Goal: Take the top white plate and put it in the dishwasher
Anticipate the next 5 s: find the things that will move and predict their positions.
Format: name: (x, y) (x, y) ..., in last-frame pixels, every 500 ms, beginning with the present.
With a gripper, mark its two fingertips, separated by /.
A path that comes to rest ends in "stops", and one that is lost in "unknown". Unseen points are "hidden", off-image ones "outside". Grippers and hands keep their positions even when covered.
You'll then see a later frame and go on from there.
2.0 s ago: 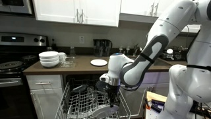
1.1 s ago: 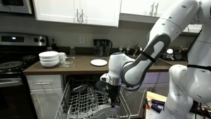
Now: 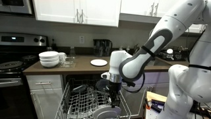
white plate: (107, 114) (107, 115) (107, 115) (106, 116) (105, 116) (106, 117) stops
gripper: (113, 107)/(113, 107) (113, 107)/(114, 108) (114, 109)/(115, 109) (112, 109)/(113, 109) (111, 109)/(111, 109) (112, 110)/(112, 111) (112, 111)/(112, 111) (111, 112)/(111, 113) (110, 112)/(111, 113) (109, 111)/(111, 114) (108, 107)/(111, 113)

